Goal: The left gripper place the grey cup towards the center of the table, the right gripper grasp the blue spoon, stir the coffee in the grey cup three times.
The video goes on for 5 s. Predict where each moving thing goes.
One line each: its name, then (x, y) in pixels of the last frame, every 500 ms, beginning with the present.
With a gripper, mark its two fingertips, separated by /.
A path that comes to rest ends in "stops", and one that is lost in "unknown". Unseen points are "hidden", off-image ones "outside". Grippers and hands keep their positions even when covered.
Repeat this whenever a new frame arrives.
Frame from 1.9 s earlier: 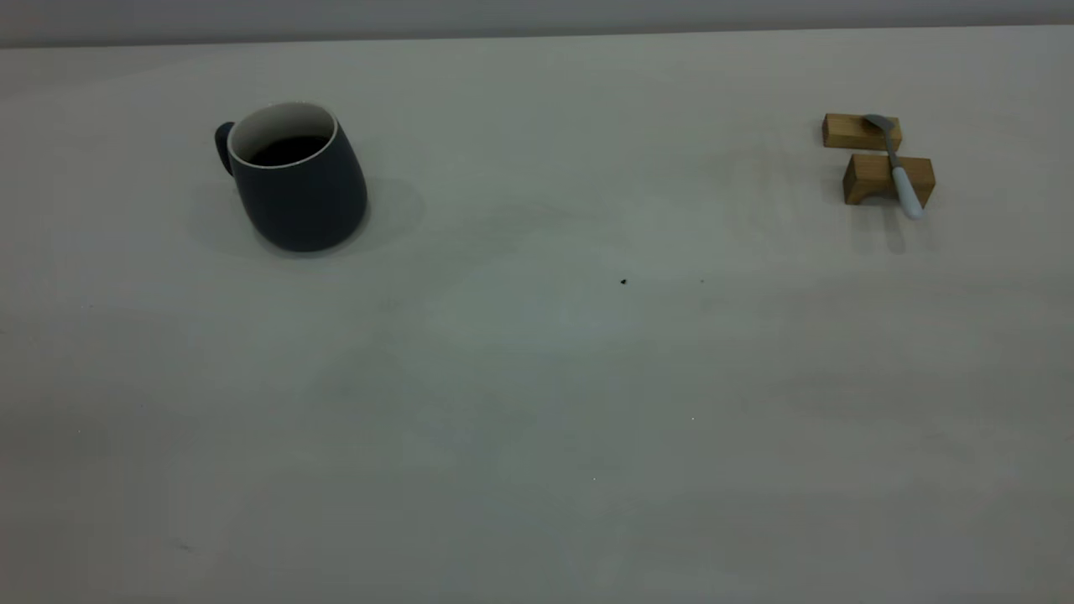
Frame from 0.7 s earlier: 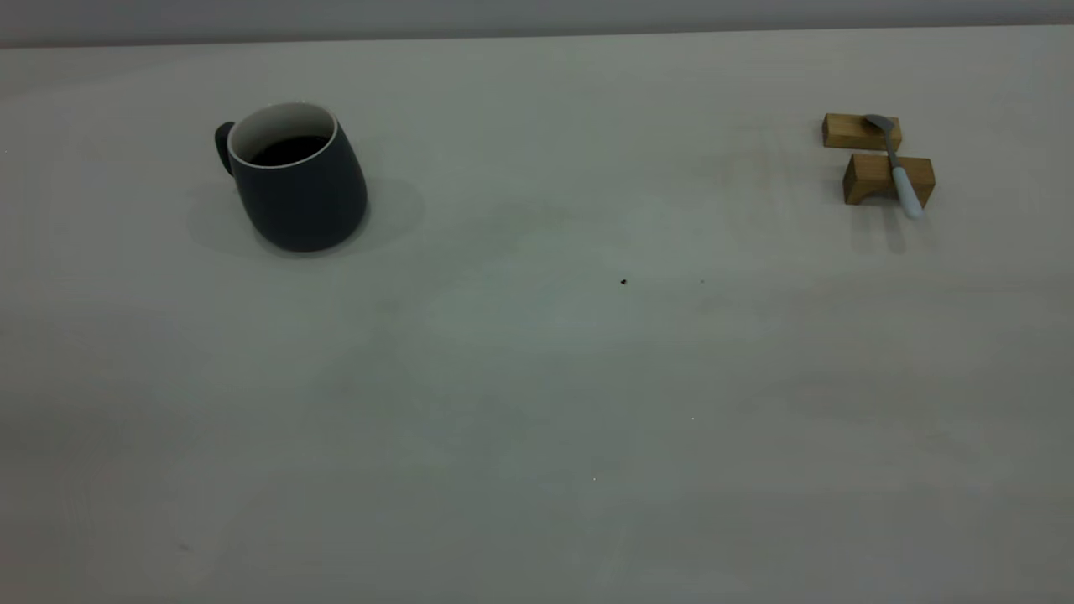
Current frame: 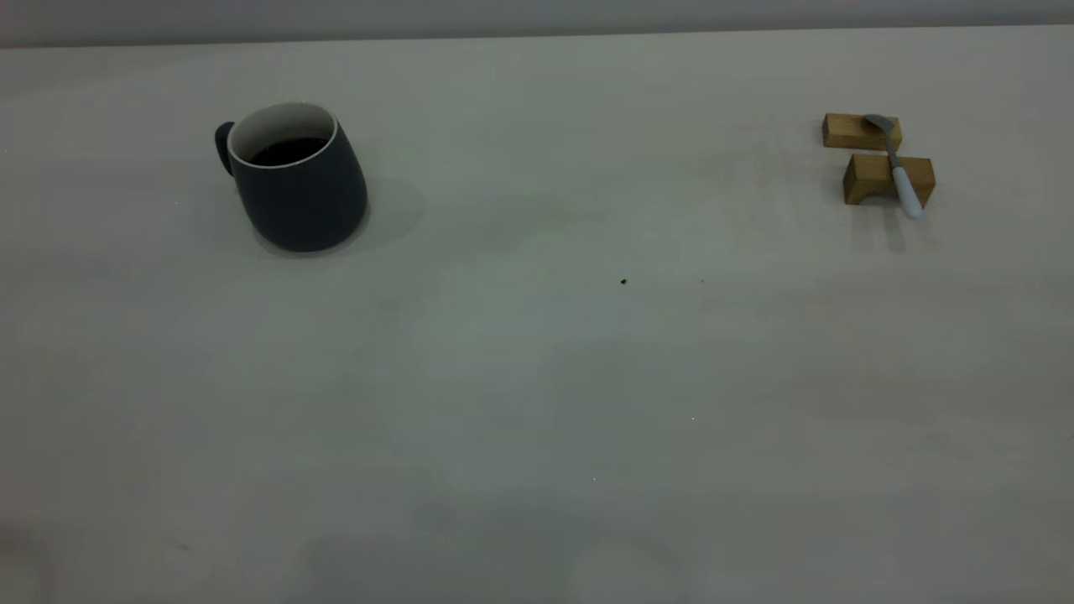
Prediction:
dark grey cup of coffee: (295, 176) (295, 176) (295, 176) (295, 176) (295, 176) (314, 179) (380, 188) (460, 202) (520, 211) (532, 210) (532, 210)
robot's left gripper: outside outside outside/(22, 42) (179, 48)/(155, 107) (227, 96)/(199, 151) (240, 126)/(222, 160) (292, 145)/(284, 164) (398, 165)/(391, 185) (464, 174)/(459, 195) (468, 166)/(460, 201) (444, 82)/(428, 151)

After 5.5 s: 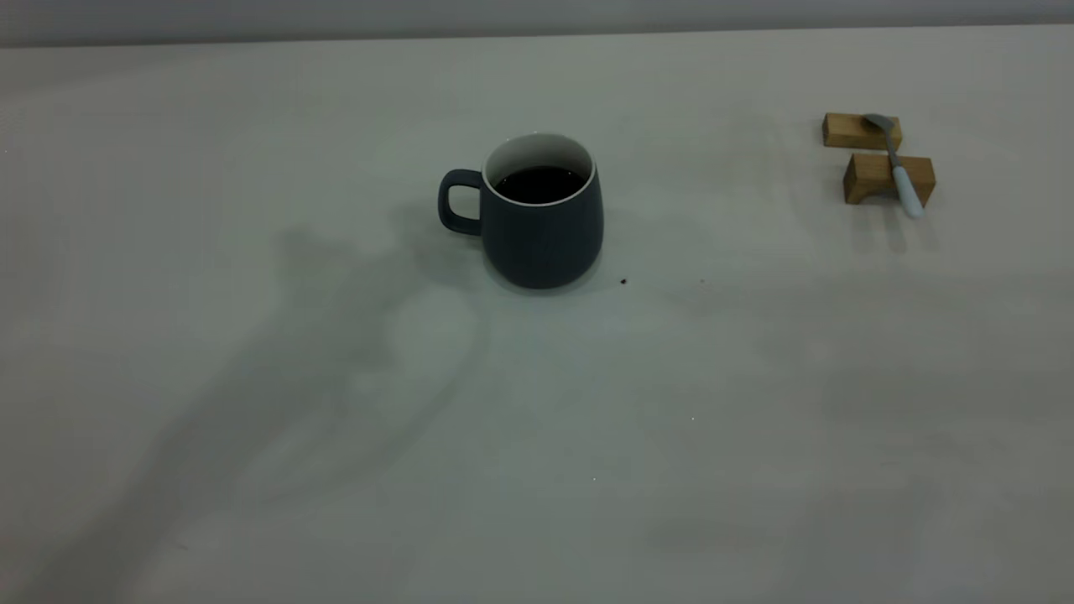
robot's right gripper: outside outside outside outside outside outside outside outside outside (1058, 97)/outside (881, 182)/(963, 177)

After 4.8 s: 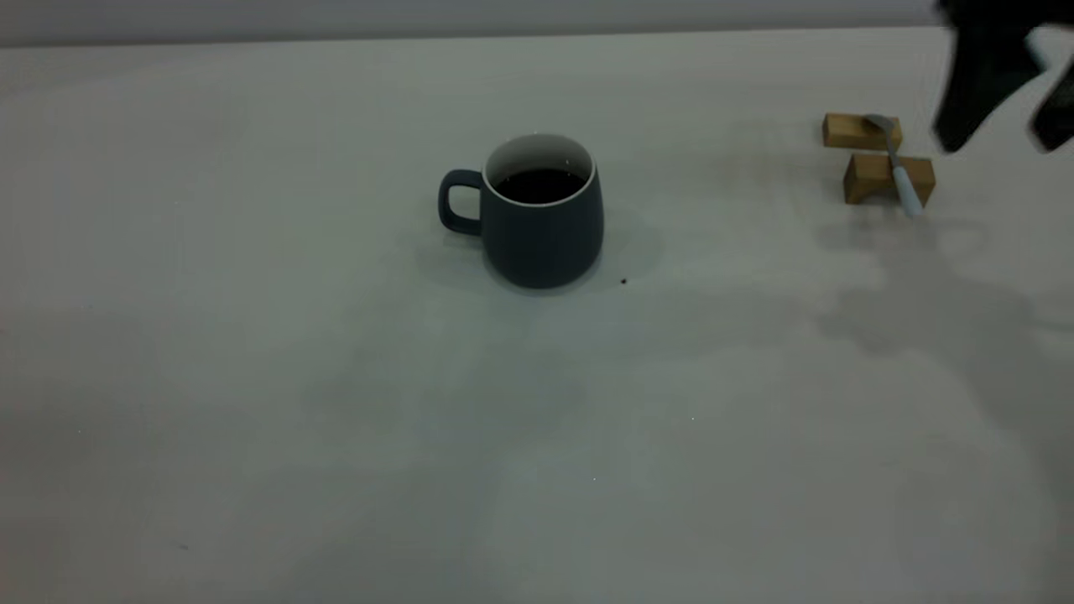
blue-handled spoon: (898, 166) (898, 166) (898, 166) (903, 170) (902, 135) (794, 11) (618, 4) (519, 30) (505, 81) (511, 127) (518, 154)
robot's right gripper: (945, 142)/(1040, 138) (863, 200)/(937, 190) (890, 200)/(961, 187) (889, 209)/(953, 198) (927, 195)/(944, 193) (796, 11)/(814, 24) outside outside outside/(468, 14) (477, 65)/(478, 80) (485, 78)/(485, 94)

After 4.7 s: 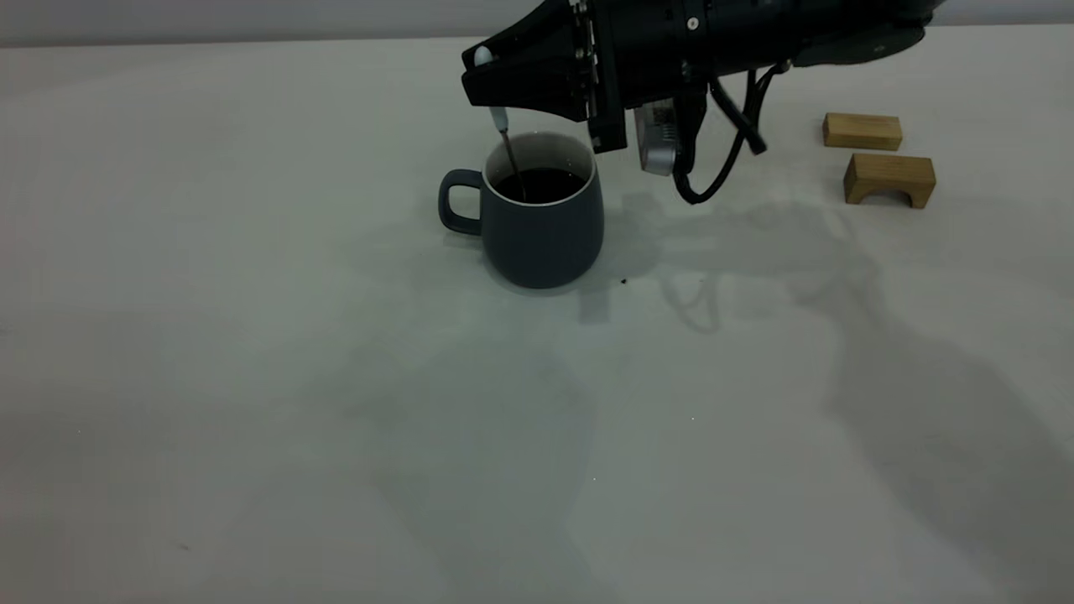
blue-handled spoon: (507, 144) (527, 161) (539, 169) (546, 166) (542, 176) (510, 152) (515, 163) (521, 149) (545, 164) (531, 177) (508, 183)
robot's right gripper: (473, 68)/(473, 83) (497, 107)/(497, 123) (479, 102)/(478, 115) (464, 63)/(464, 79) (500, 126)/(502, 140) (459, 89)/(458, 105) (495, 124)/(495, 137) (469, 73)/(468, 89) (503, 114)/(505, 130) (513, 151)/(528, 198) (552, 33)/(620, 117)

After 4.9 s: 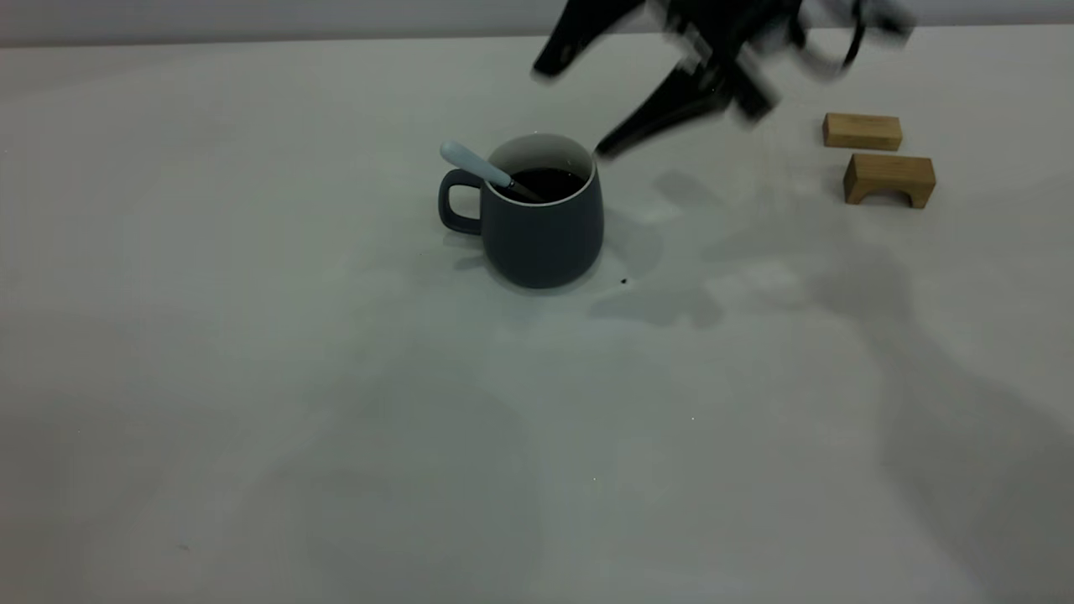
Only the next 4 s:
robot's right gripper: (538, 76)/(597, 158) outside outside outside outside outside outside outside outside

